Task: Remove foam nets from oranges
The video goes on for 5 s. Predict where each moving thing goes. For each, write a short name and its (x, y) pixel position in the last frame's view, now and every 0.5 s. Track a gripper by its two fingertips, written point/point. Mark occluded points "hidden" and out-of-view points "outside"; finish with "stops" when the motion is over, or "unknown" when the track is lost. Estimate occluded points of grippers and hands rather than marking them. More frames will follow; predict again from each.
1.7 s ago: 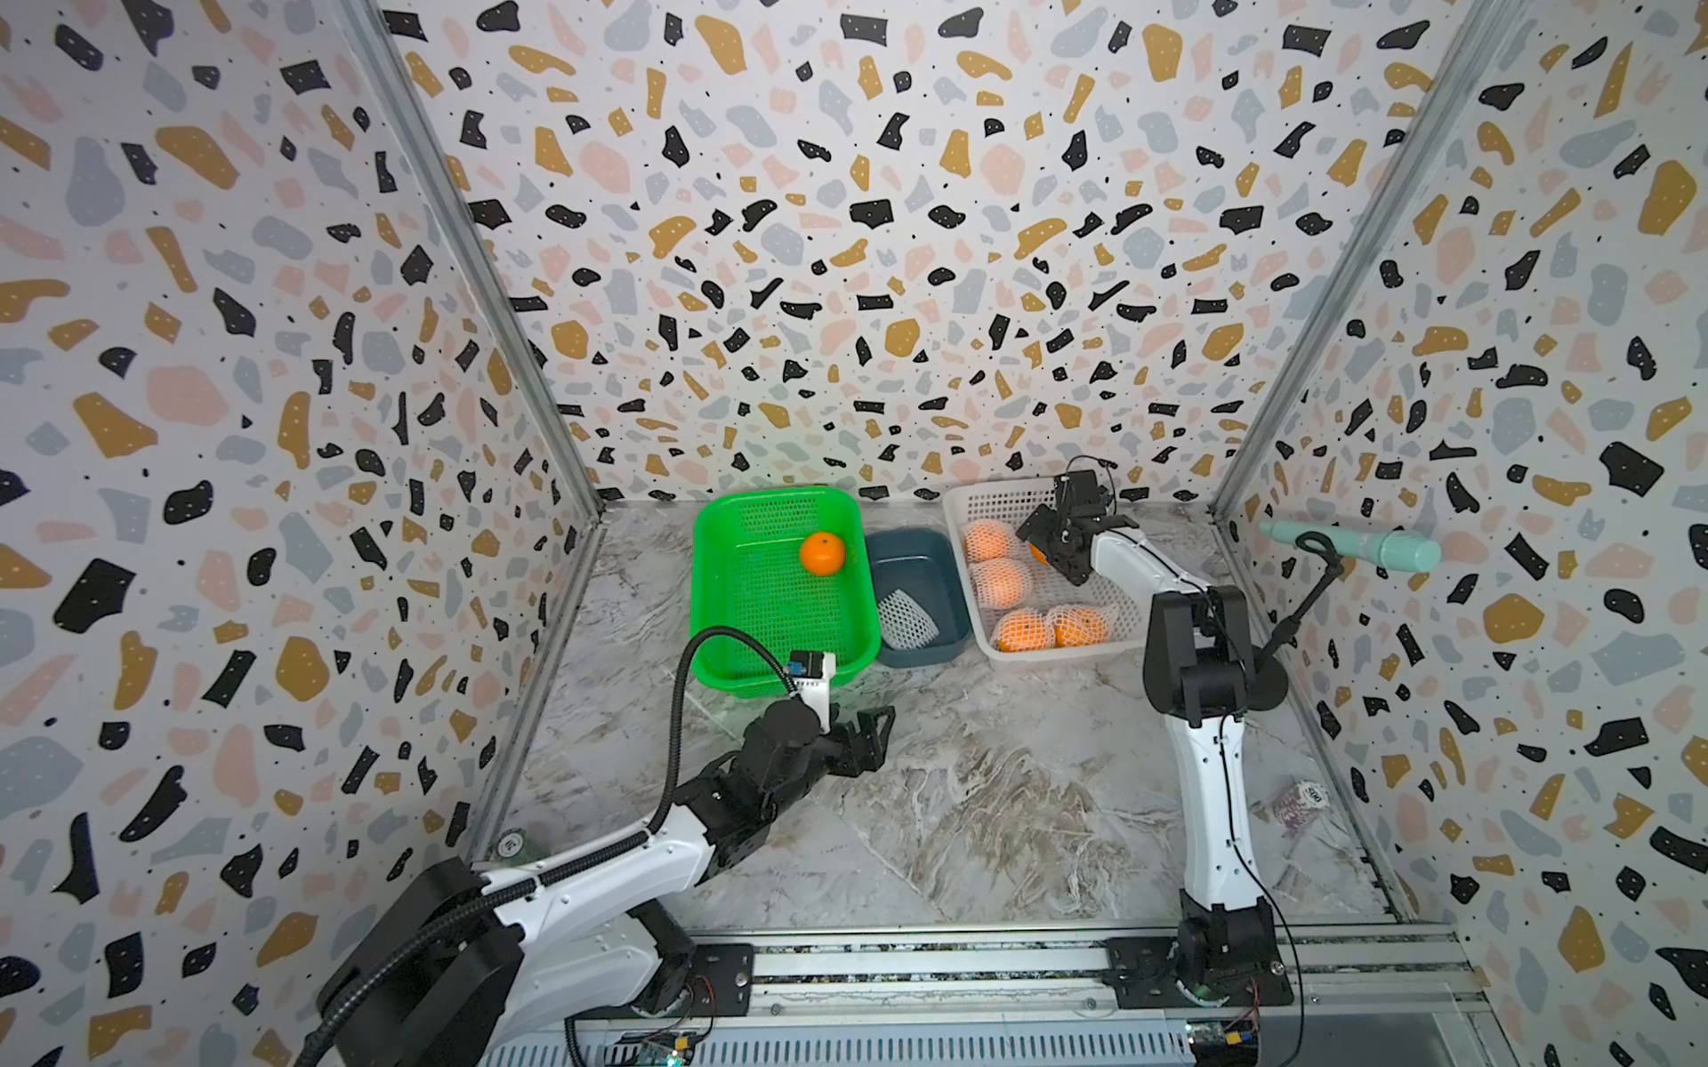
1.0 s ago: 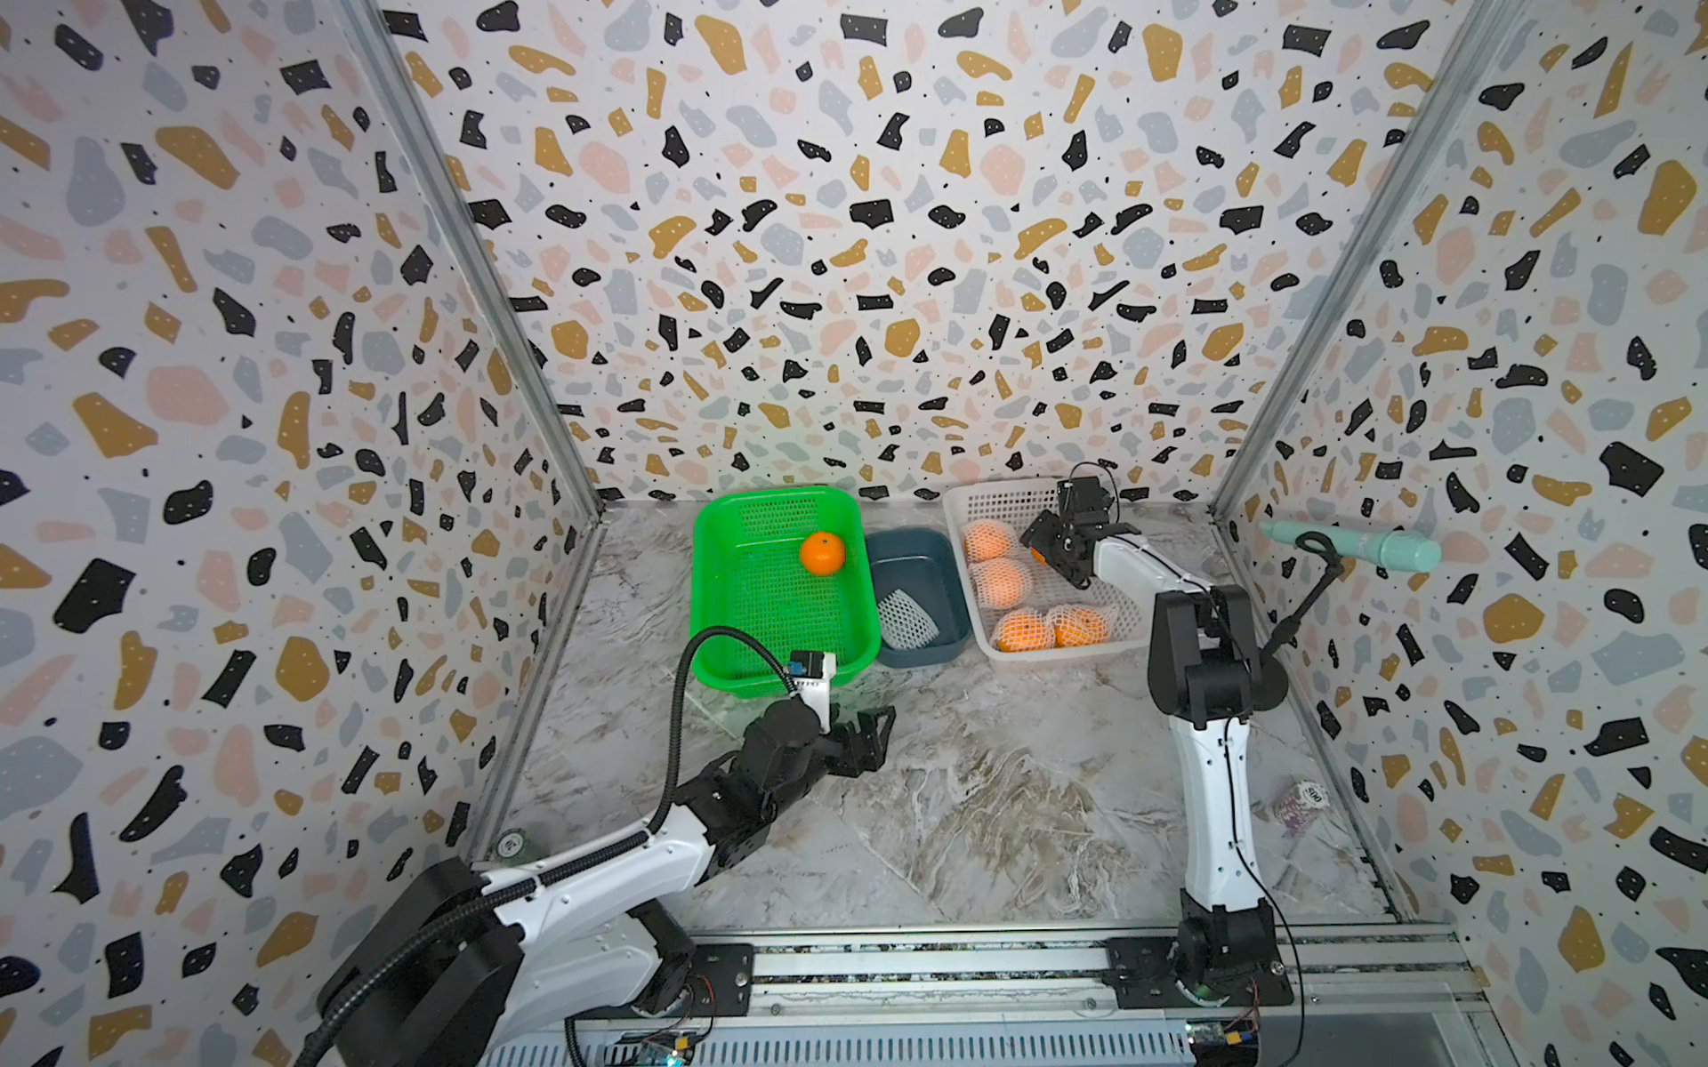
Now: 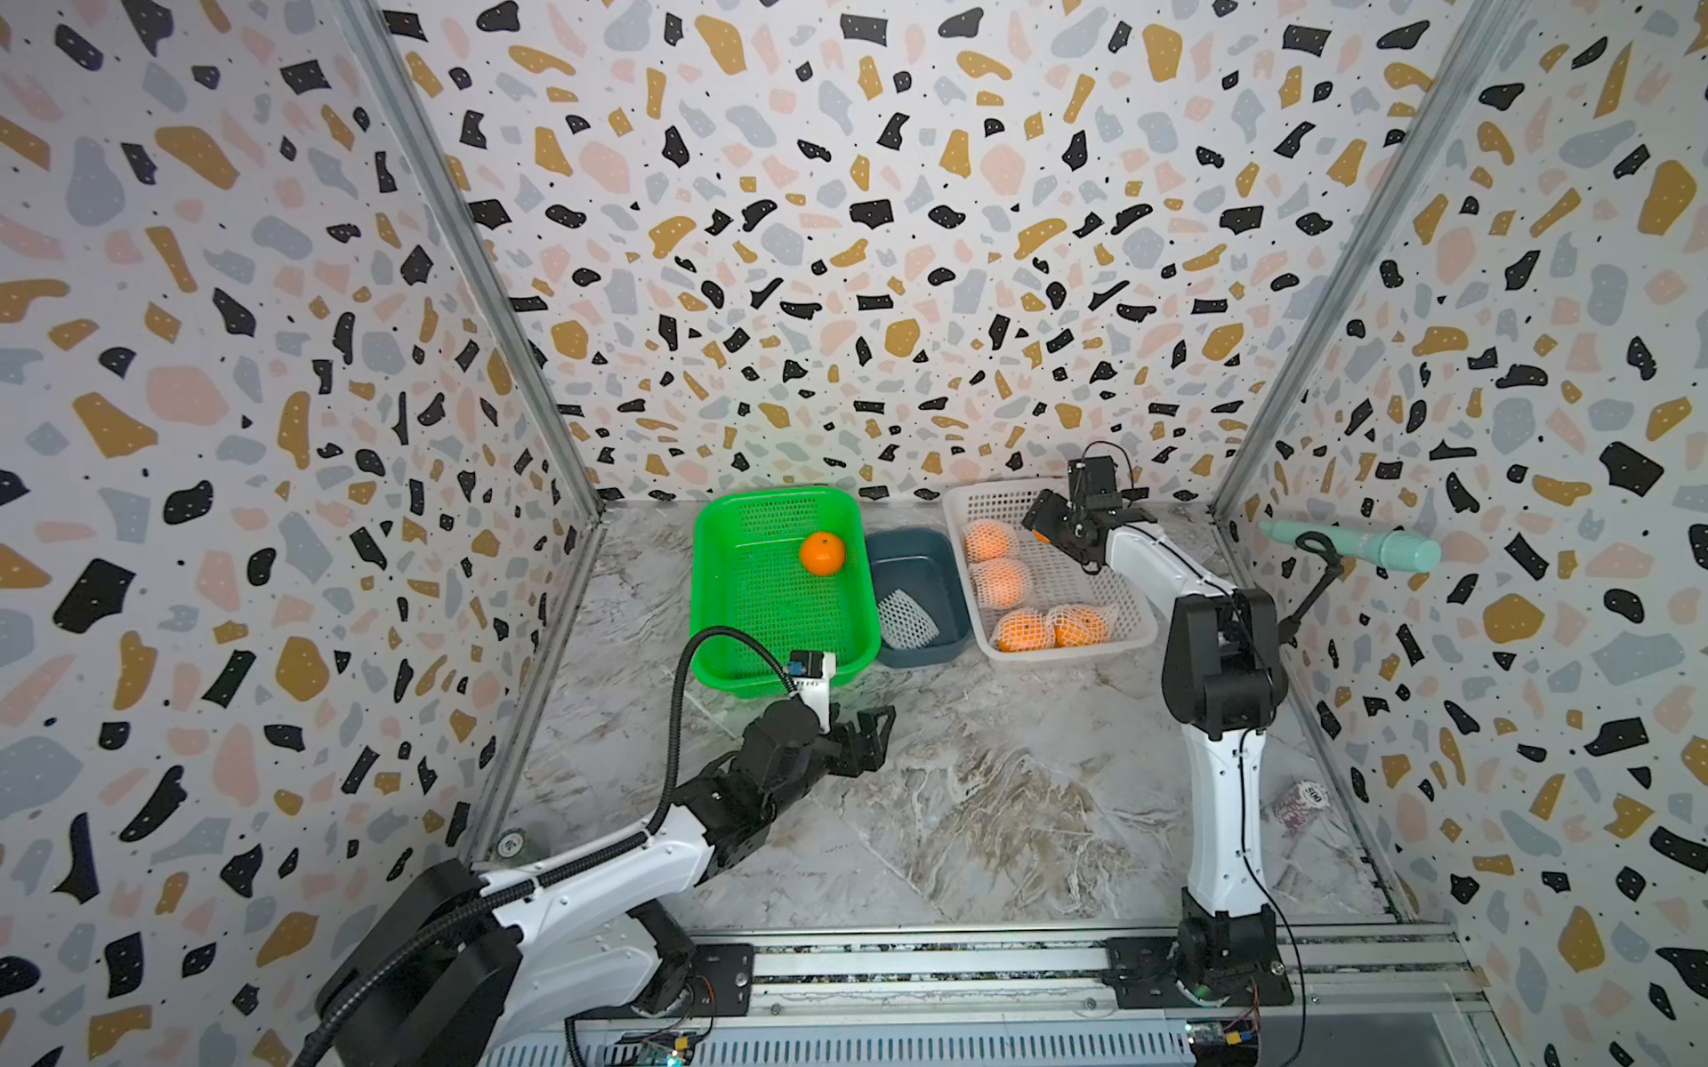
orange: (1049, 531) hidden hidden hidden (1014, 584) (969, 655) (922, 760) (911, 782) stops
white foam net: (1049, 525) hidden hidden hidden (1022, 562) (970, 639) (922, 744) (911, 767) stops
right gripper: (1025, 517)/(1049, 547) (1027, 527)/(1045, 555) (1029, 532)/(1045, 560) (1022, 543)/(1038, 573) (995, 573)/(1014, 605) (947, 658)/(975, 690) (903, 769)/(934, 801) (890, 793)/(922, 824) stops

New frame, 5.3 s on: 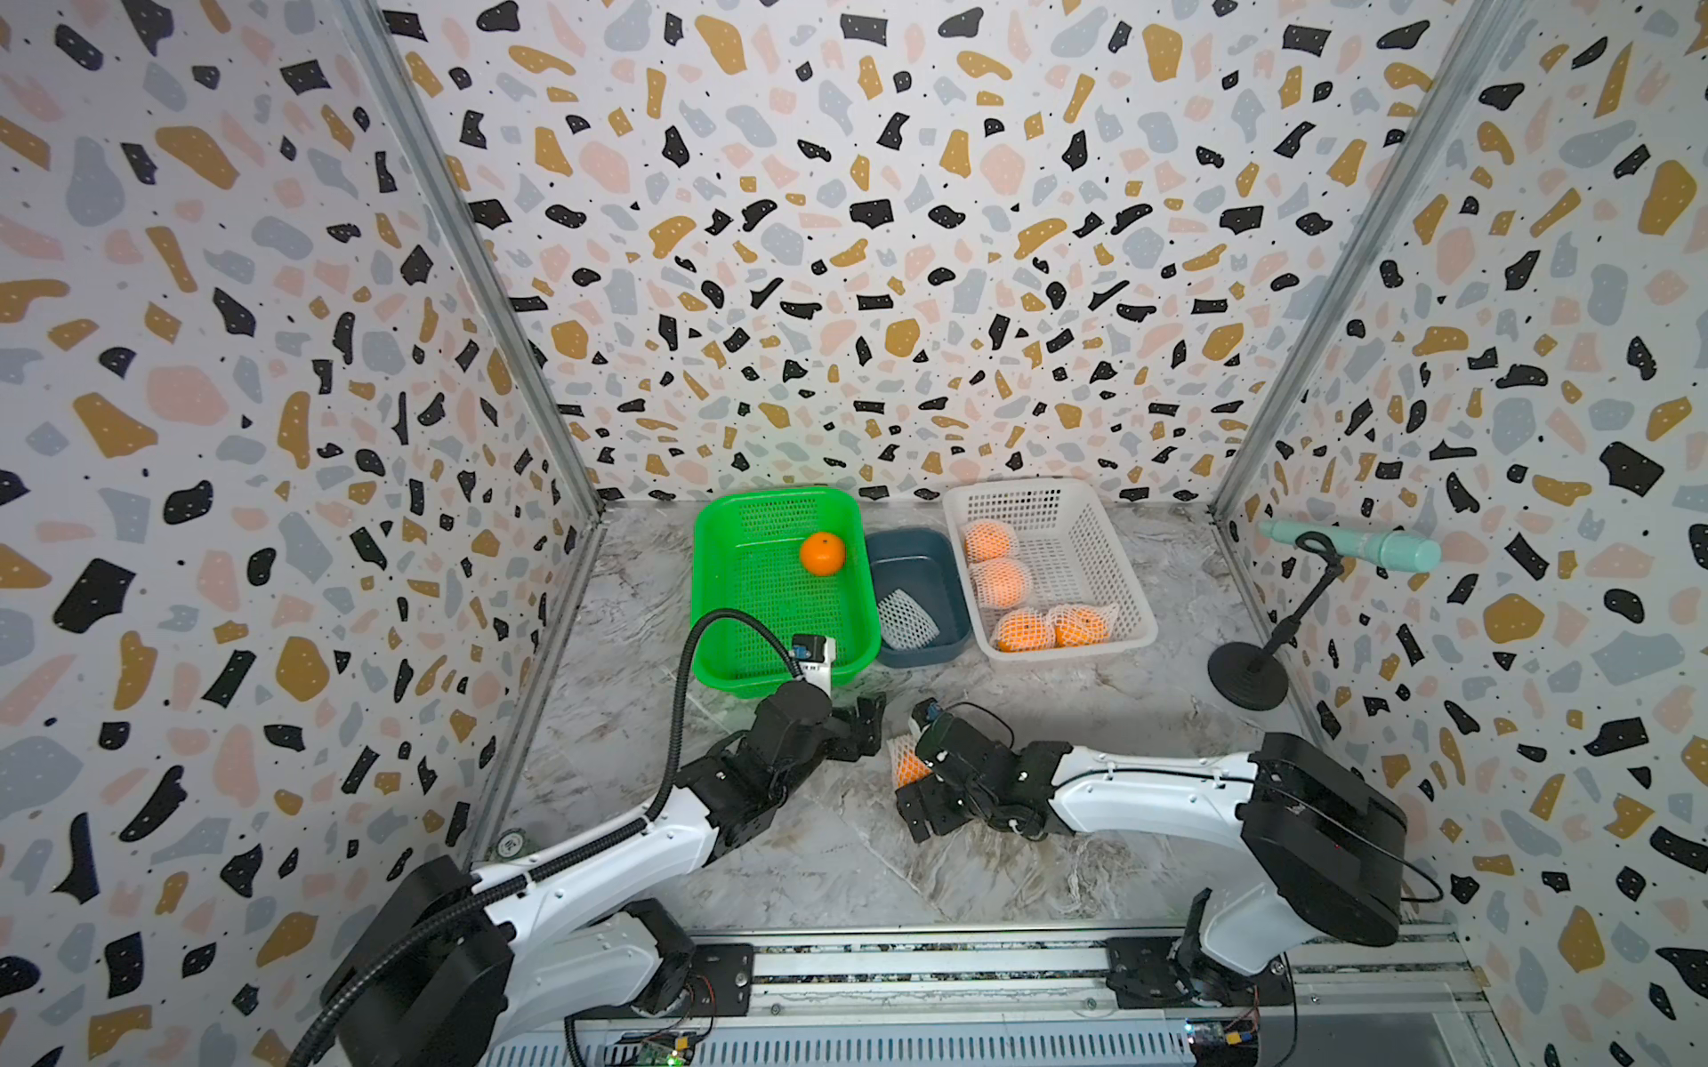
white foam net: (915, 766) (918, 763) (923, 766) (926, 767) (923, 762) (922, 759) (918, 754) (917, 751) (913, 743) (913, 733) (915, 710)
left gripper: (883, 696)/(875, 747) (899, 712)/(889, 760) (913, 729)/(899, 771) (922, 742)/(906, 778) (913, 744)/(899, 771) (904, 739)/(896, 761) (899, 730)/(894, 751) (899, 724)/(894, 745) (899, 719)/(894, 738) (901, 709)/(896, 728) (906, 690)/(901, 708)
right gripper: (897, 798)/(918, 840) (915, 776)/(942, 819) (930, 779)/(960, 819) (942, 782)/(974, 819) (939, 783)/(974, 821) (937, 790)/(974, 826) (933, 794)/(970, 829) (913, 807)/(950, 842) (894, 792)/(925, 830) stops

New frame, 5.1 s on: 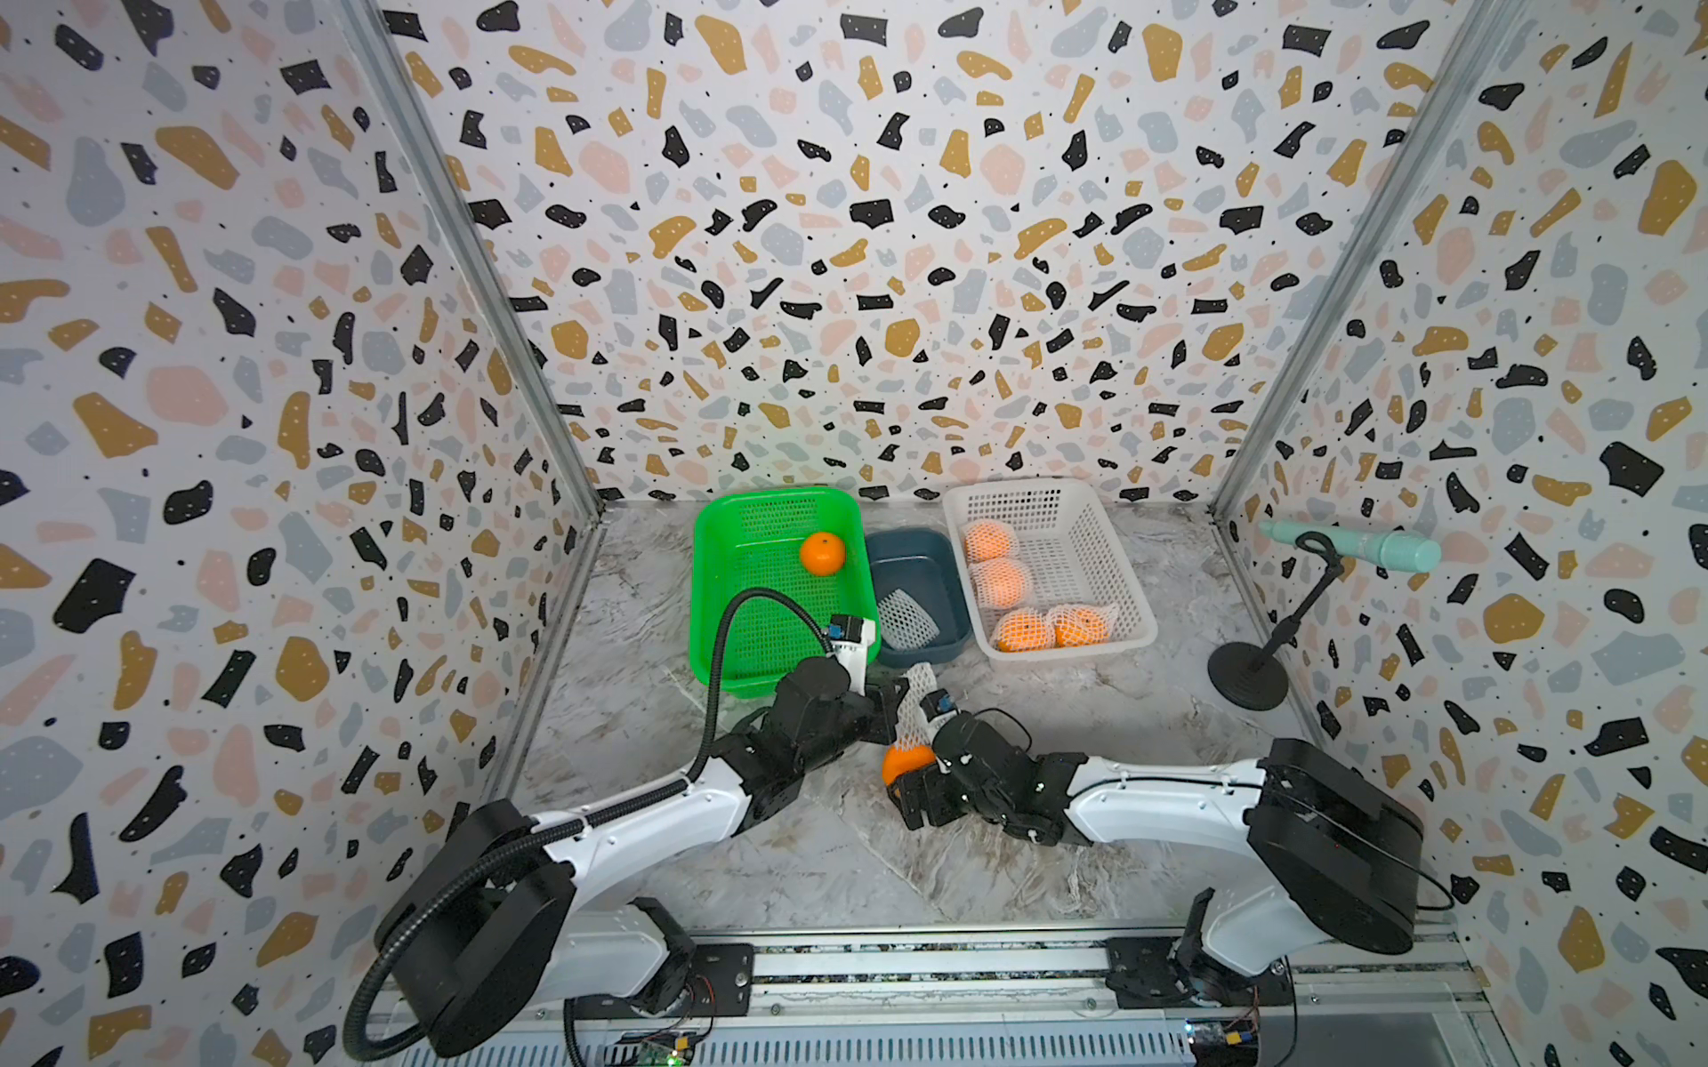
white foam net: (915, 704) (920, 642) (925, 611) (928, 592) (924, 592) (920, 592) (923, 571) (924, 561) (925, 569) (925, 580) (924, 590)
left gripper: (907, 686)/(902, 704) (910, 626)/(906, 644) (919, 588)/(915, 606) (929, 561)/(924, 577) (932, 549)/(927, 568) (935, 538)/(930, 559) (949, 524)/(944, 548) (961, 517)/(956, 546) (962, 521)/(955, 548) (953, 517)/(945, 550) (942, 507)/(934, 550)
right gripper: (889, 787)/(913, 827) (900, 787)/(926, 829) (907, 790)/(934, 832) (912, 792)/(939, 835) (909, 789)/(936, 832) (906, 785)/(933, 830) (905, 783)/(931, 828) (916, 735)/(941, 781) (917, 648)/(939, 694) (910, 594)/(931, 637) (905, 568)/(927, 608)

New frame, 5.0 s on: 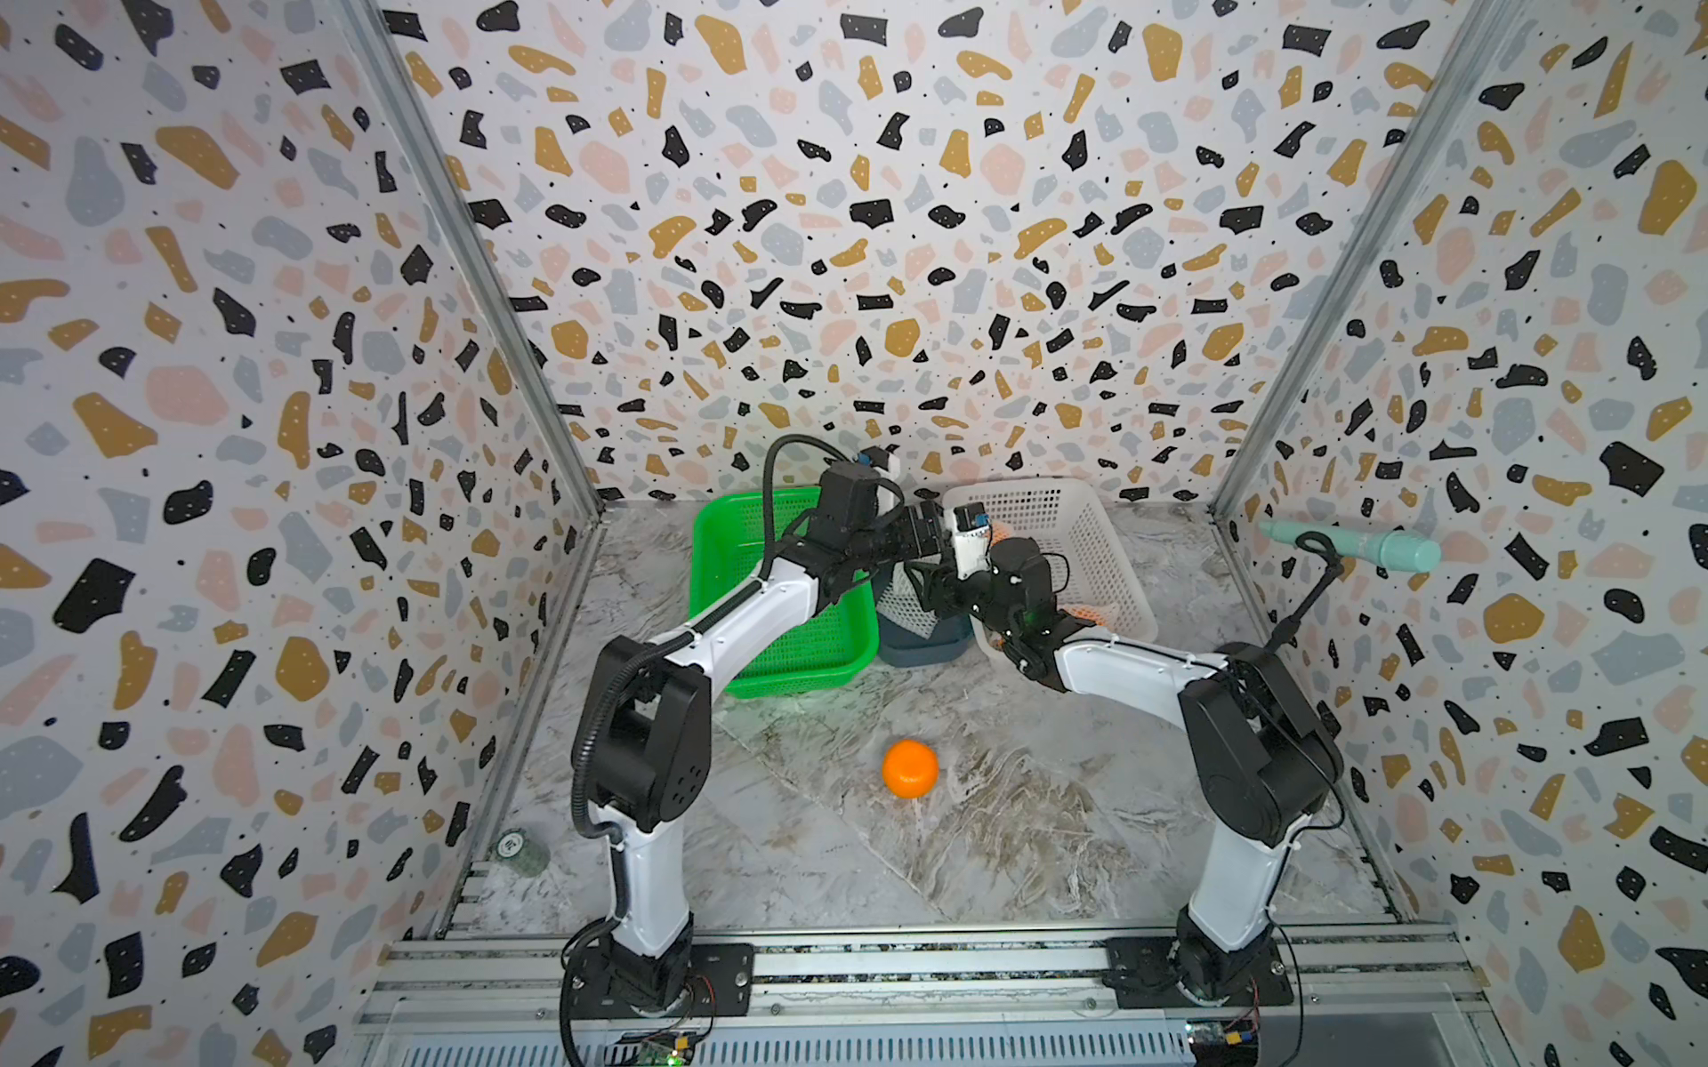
orange: (910, 768) (910, 768) (910, 768) (910, 768) (910, 768) (907, 767) (903, 766) (903, 766) (900, 758) (884, 711) (841, 635)
left gripper: (942, 507)/(934, 550) (948, 503)/(932, 550) (939, 497)/(917, 547) (896, 539)/(883, 587) (850, 617)/(845, 664) (834, 654)/(826, 703) (831, 658)/(825, 708) (830, 659)/(825, 710) (826, 657)/(822, 708) (806, 646)/(808, 700) (790, 640)/(795, 696)
right gripper: (905, 568)/(926, 608) (912, 565)/(933, 606) (917, 564)/(938, 608) (909, 605)/(934, 648) (888, 707)/(917, 749) (877, 774)/(904, 817) (878, 782)/(902, 824) (879, 780)/(903, 823) (878, 773)/(902, 816) (861, 727)/(889, 770) (819, 650)/(848, 689)

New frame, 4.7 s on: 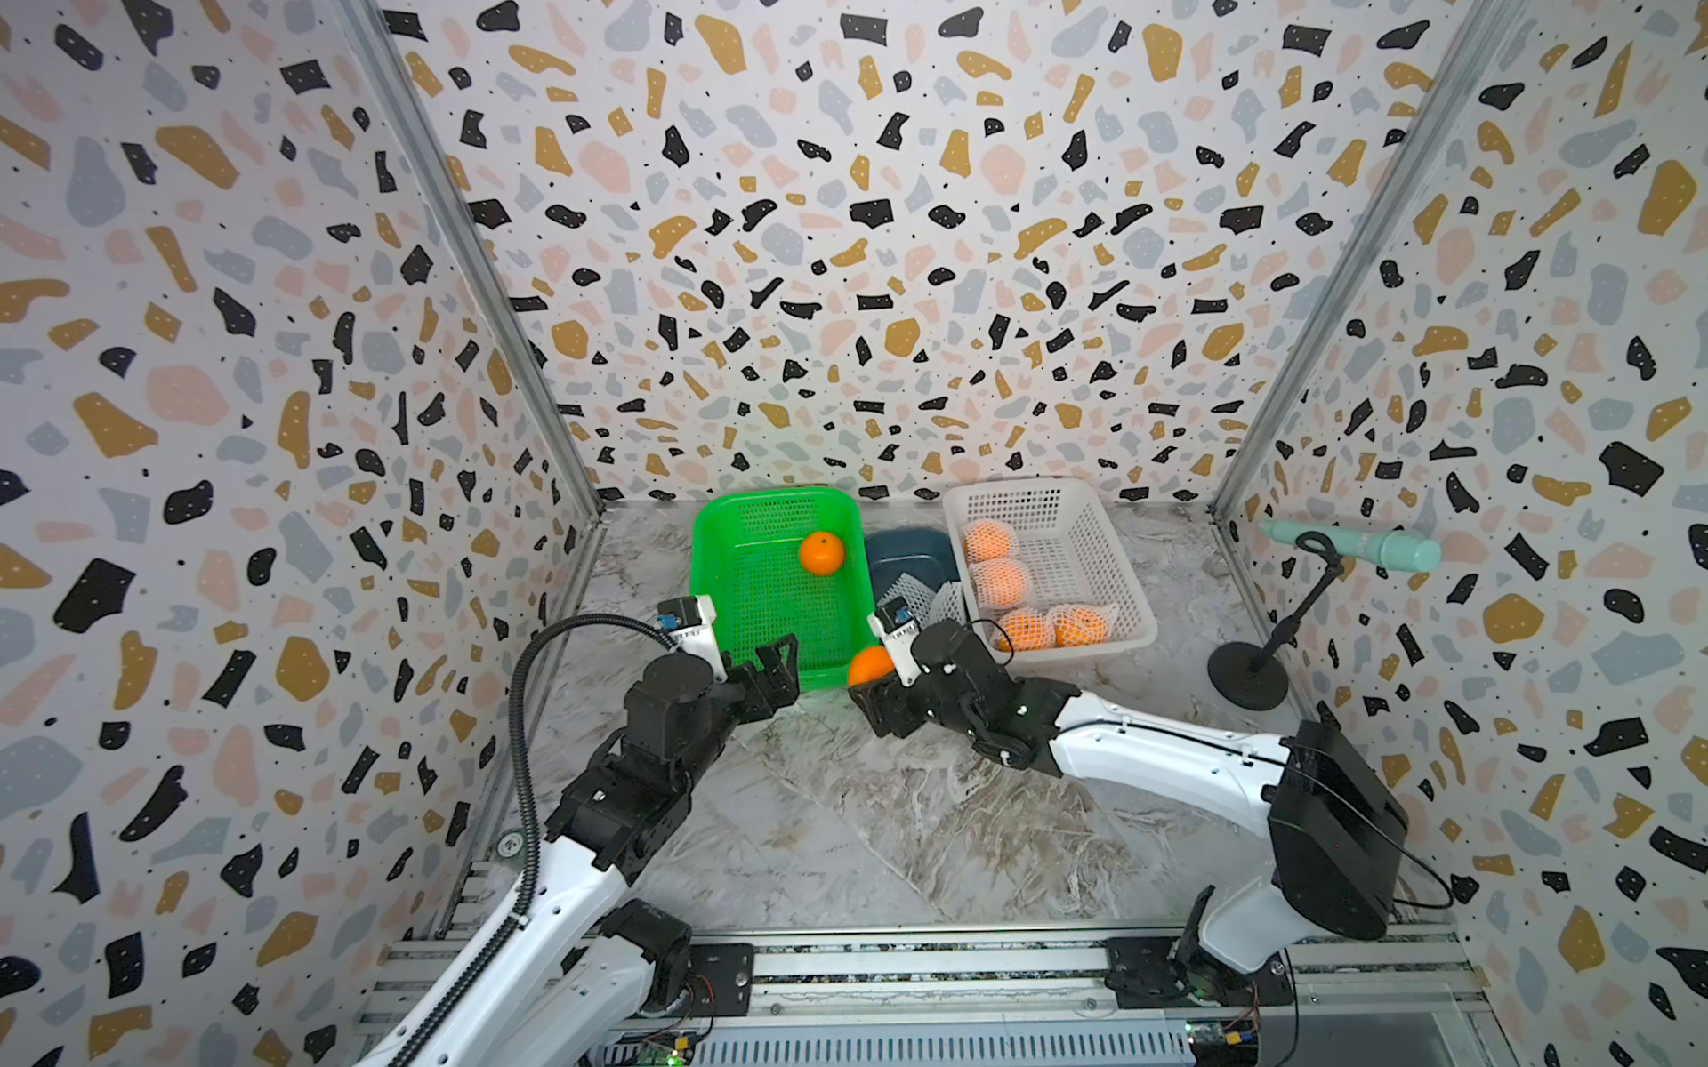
orange: (873, 675) (814, 600) (785, 616) stops
left gripper: (793, 638)/(798, 694) (787, 643)/(793, 699) (787, 646)/(793, 702) (787, 646)/(793, 702) (788, 645)/(793, 702) (791, 644)/(795, 702) (794, 643)/(797, 702) (804, 648)/(805, 705) (825, 660)/(821, 714) (847, 672)/(837, 724) (856, 677)/(845, 726)
right gripper: (849, 691)/(881, 734) (793, 614)/(819, 651) (763, 627)/(790, 654) (760, 630)/(790, 659) (768, 624)/(799, 655) (793, 604)/(822, 638) (818, 583)/(845, 621) (859, 567)/(884, 606) (926, 558)/(944, 595) (993, 549)/(1005, 584) (991, 536)/(1000, 569)

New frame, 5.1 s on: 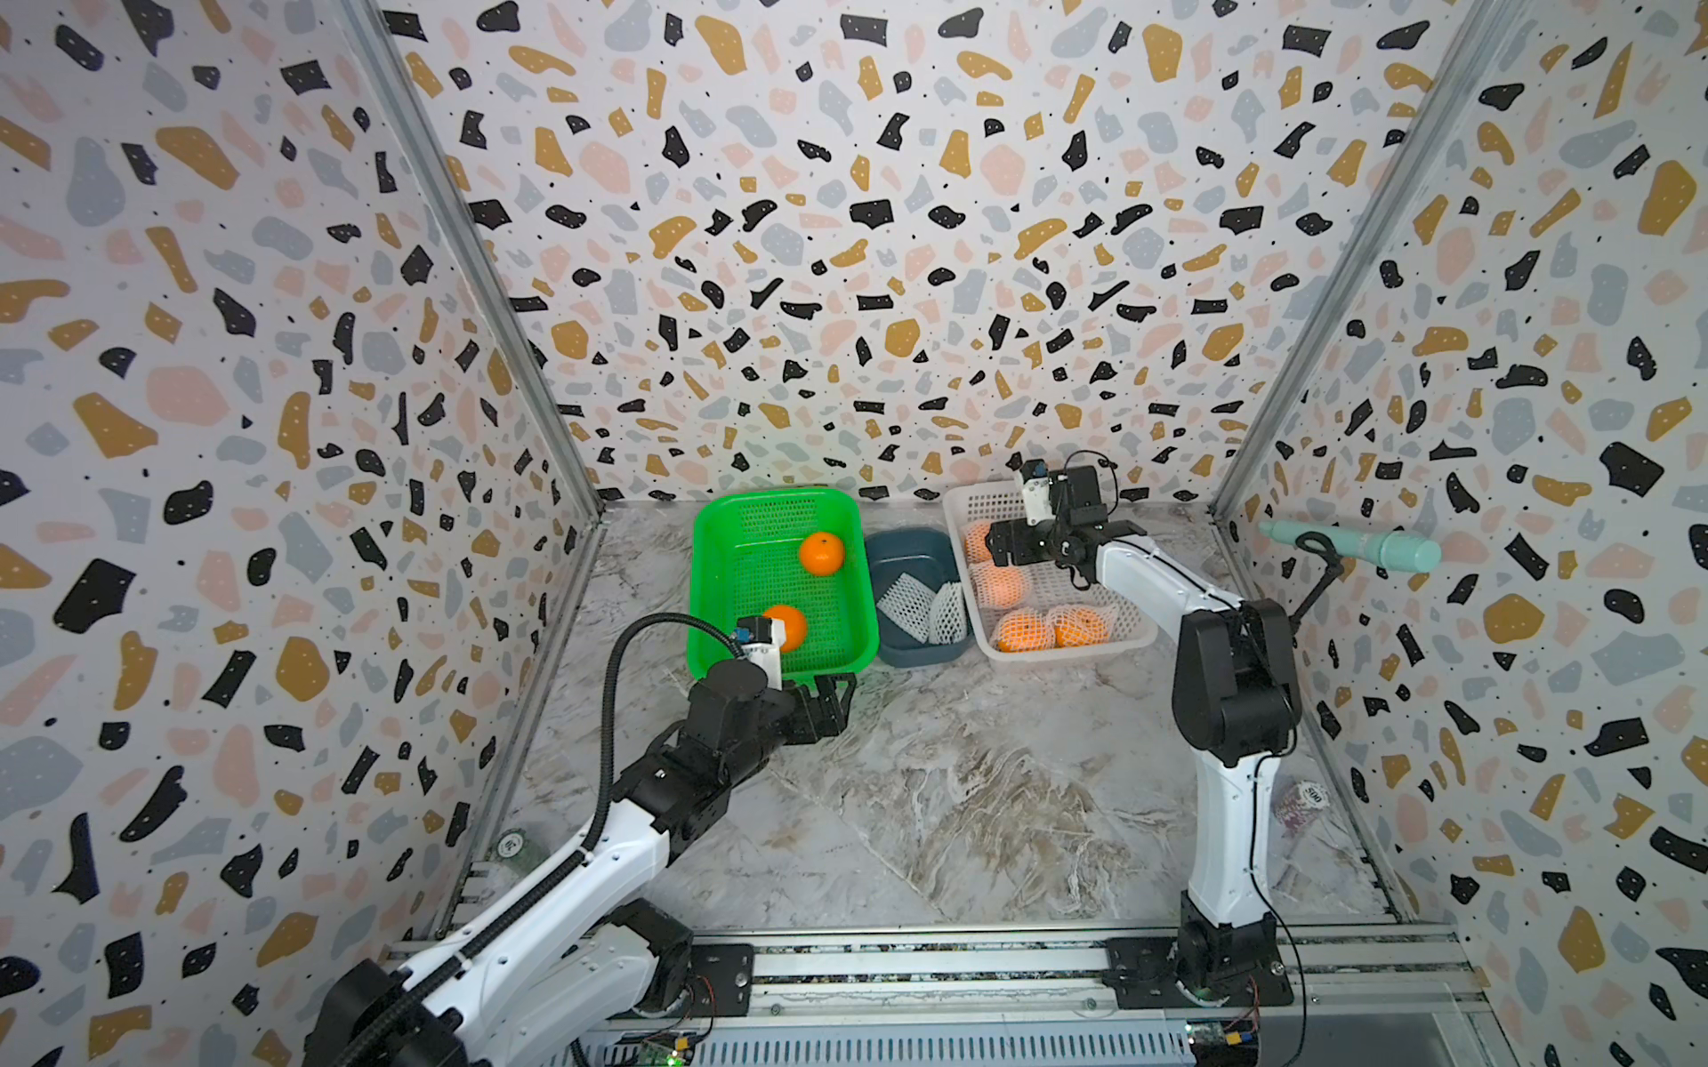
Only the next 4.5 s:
orange in white foam net: (990, 542) (990, 542) hidden hidden hidden hidden hidden hidden hidden (963, 619)
right gripper: (987, 533)/(995, 566) (970, 529)/(980, 558) (964, 531)/(971, 561) (966, 533)/(971, 563) (967, 533)/(972, 562) (970, 524)/(976, 555) (976, 507)/(984, 539) (976, 519)/(987, 553) (962, 577)/(979, 614) (947, 635)/(971, 675)

